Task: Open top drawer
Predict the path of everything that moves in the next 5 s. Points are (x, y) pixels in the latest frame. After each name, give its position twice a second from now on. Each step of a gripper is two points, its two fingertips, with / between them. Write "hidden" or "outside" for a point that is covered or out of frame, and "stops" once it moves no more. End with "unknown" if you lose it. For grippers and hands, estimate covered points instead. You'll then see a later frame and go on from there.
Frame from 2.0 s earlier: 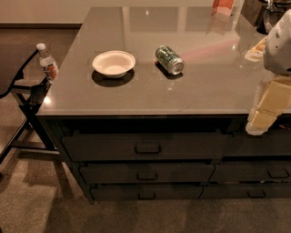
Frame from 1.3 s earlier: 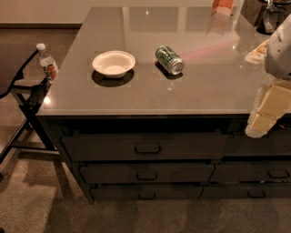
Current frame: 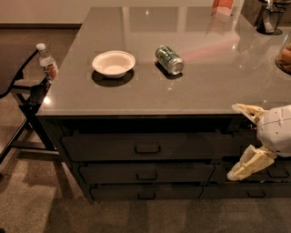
white robot gripper with yellow fingers: (233, 106)/(229, 177) (227, 109)/(223, 179) (216, 115)/(211, 182) (210, 120)/(203, 183) (204, 124)/(197, 184) (199, 125)/(188, 182) (197, 126)/(180, 181) (195, 125)/(180, 179) (192, 124)/(180, 177) (190, 123)/(179, 175) (186, 123)/(176, 173)

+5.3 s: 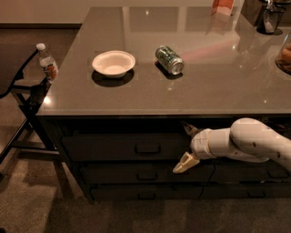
dark gray top drawer: (145, 146) (145, 146) (145, 147) (145, 147) (145, 148) (145, 149) (145, 149) (145, 151) stops
white robot gripper with yellow fingers: (183, 122)/(174, 171) (181, 123)/(173, 167) (177, 127)/(171, 156) (176, 130)/(172, 153) (175, 134)/(172, 151) (174, 136)/(171, 153) (175, 136)/(172, 153) (175, 139)/(172, 156) (175, 140)/(172, 157) (175, 138)/(172, 156) (175, 143)/(173, 160)

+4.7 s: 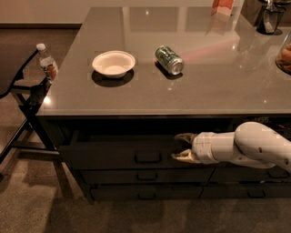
dark gray top drawer: (145, 151) (146, 153) (146, 154) (146, 155) (146, 155) (146, 154) (146, 155) (147, 158) (147, 160) (147, 162) (147, 164)
white robot gripper with yellow fingers: (175, 137)/(172, 156) (175, 144)/(173, 160) (174, 145)/(172, 162) (174, 147)/(172, 163) (175, 144)/(172, 164) (174, 143)/(171, 164) (174, 146)/(171, 161) (173, 156)/(171, 167) (172, 162)/(171, 172) (173, 165)/(171, 176) (173, 168)/(171, 179)

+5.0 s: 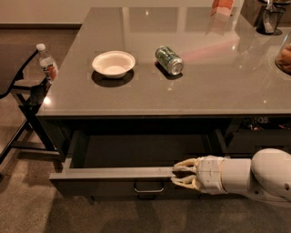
dark gray top drawer: (147, 164) (147, 164) (147, 164) (147, 164) (147, 165) (147, 166) (148, 167) (148, 169) (148, 170) stops
white robot gripper with yellow fingers: (173, 168)/(171, 179) (173, 165)/(172, 187) (182, 161)/(178, 211) (189, 161)/(183, 223) (187, 164)/(182, 208) (184, 167)/(181, 192) (183, 170)/(181, 188) (182, 173)/(181, 191) (181, 178)/(179, 193) (180, 182)/(178, 196) (180, 182)/(176, 214)

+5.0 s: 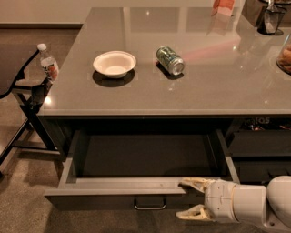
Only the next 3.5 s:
dark gray top drawer: (149, 172) (149, 172) (149, 173) (149, 176) (149, 178) stops
white robot gripper with yellow fingers: (180, 182)/(176, 214) (180, 177)/(176, 214) (181, 181)/(177, 212) (182, 188)/(180, 211) (183, 196)/(182, 209) (182, 196)/(181, 210) (182, 196)/(181, 211) (182, 192)/(179, 231)

